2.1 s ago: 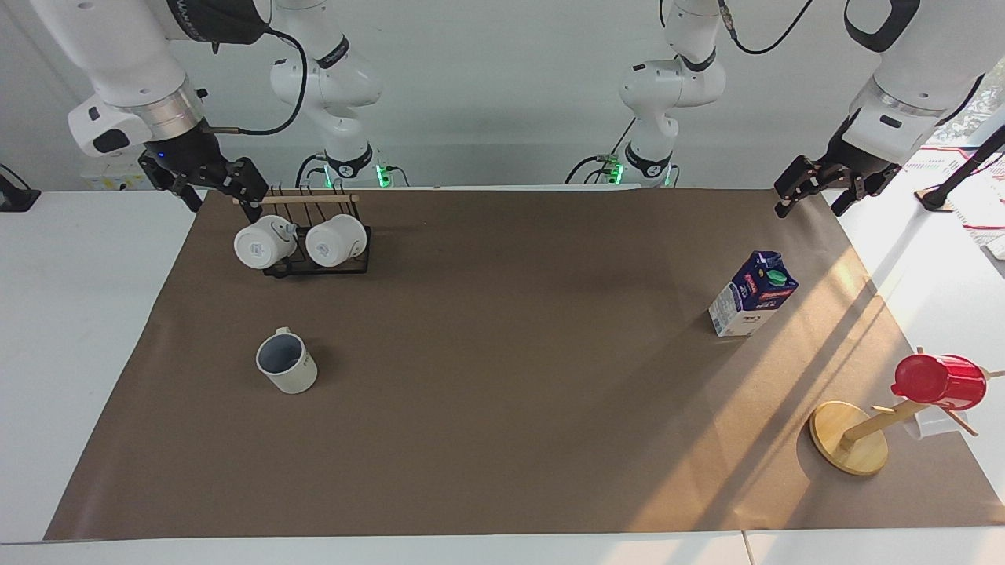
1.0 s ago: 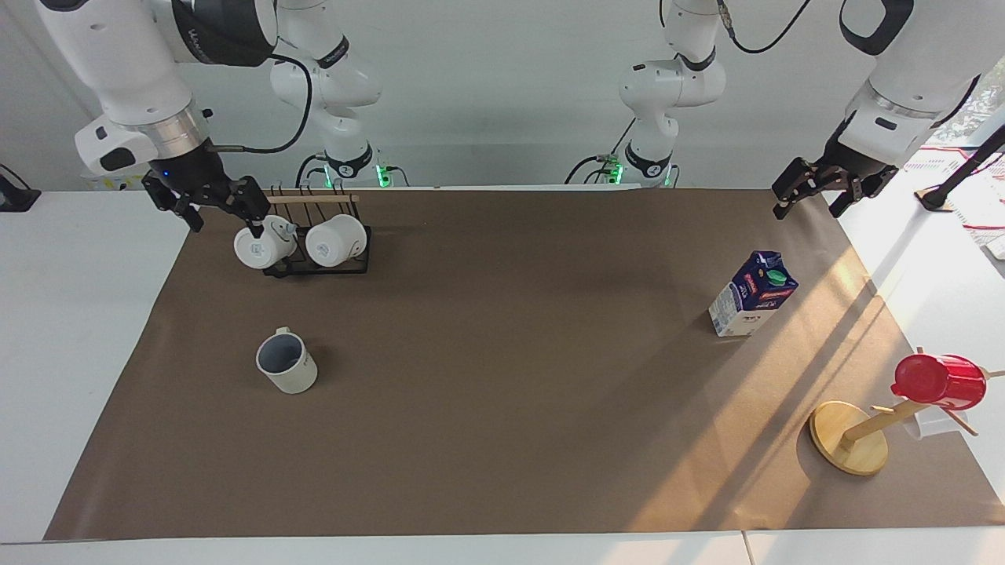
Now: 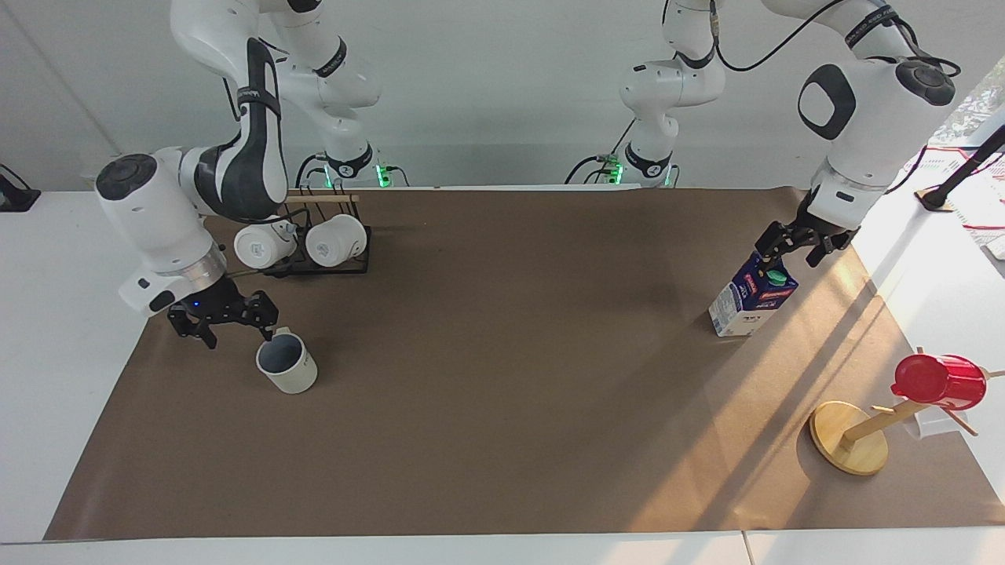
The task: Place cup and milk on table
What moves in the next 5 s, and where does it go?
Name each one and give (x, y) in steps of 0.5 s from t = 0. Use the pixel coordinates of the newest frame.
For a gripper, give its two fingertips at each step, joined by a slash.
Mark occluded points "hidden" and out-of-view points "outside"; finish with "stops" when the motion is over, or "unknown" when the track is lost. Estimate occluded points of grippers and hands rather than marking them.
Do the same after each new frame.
white mug with dark interior: (286, 361) (286, 361) (293, 355) (306, 342) (394, 339) (463, 331) (497, 320) stops
blue and white milk carton: (752, 295) (752, 295) (752, 295) (754, 297) (768, 289) (787, 259) (792, 248) (792, 249) (764, 259) (672, 281) (588, 294)
robot's left gripper: (765, 268)/(810, 263) (756, 279)/(800, 274) (752, 283)/(795, 278) (760, 287)/(785, 284) (780, 274)/(800, 271) (806, 226)/(828, 224) (808, 226)/(830, 224) (808, 226)/(830, 224) (798, 234)/(820, 232) (670, 259)/(692, 256) (581, 272)/(602, 268)
robot's right gripper: (214, 343)/(266, 336) (237, 358)/(278, 350) (268, 357)/(270, 357) (276, 342)/(278, 342) (370, 336)/(372, 336) (445, 324)/(448, 324) (476, 318)/(478, 318) (472, 313)/(474, 313) (453, 304)/(486, 305) (368, 274)/(418, 278) (242, 229)/(293, 238)

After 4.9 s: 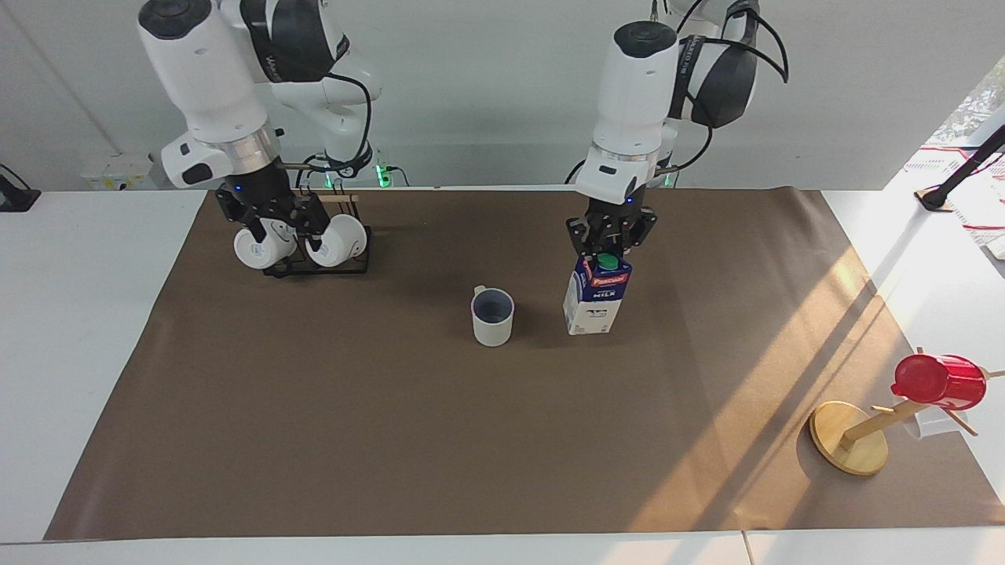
blue and white milk carton: (597, 292) (563, 299) (546, 300) stops
robot's left gripper: (598, 270)/(619, 266) (555, 282)/(576, 277) (536, 284)/(556, 280) (533, 290)/(552, 285) (530, 289)/(550, 285) (520, 288)/(561, 279) (532, 261)/(579, 251) (614, 256)/(662, 247) (716, 241)/(769, 236) (782, 212)/(836, 209) (787, 213)/(843, 211)
robot's right gripper: (268, 241)/(320, 249) (192, 201)/(245, 212) (186, 204)/(241, 213) (185, 204)/(240, 213) (188, 204)/(243, 213) (192, 205)/(247, 213) stops

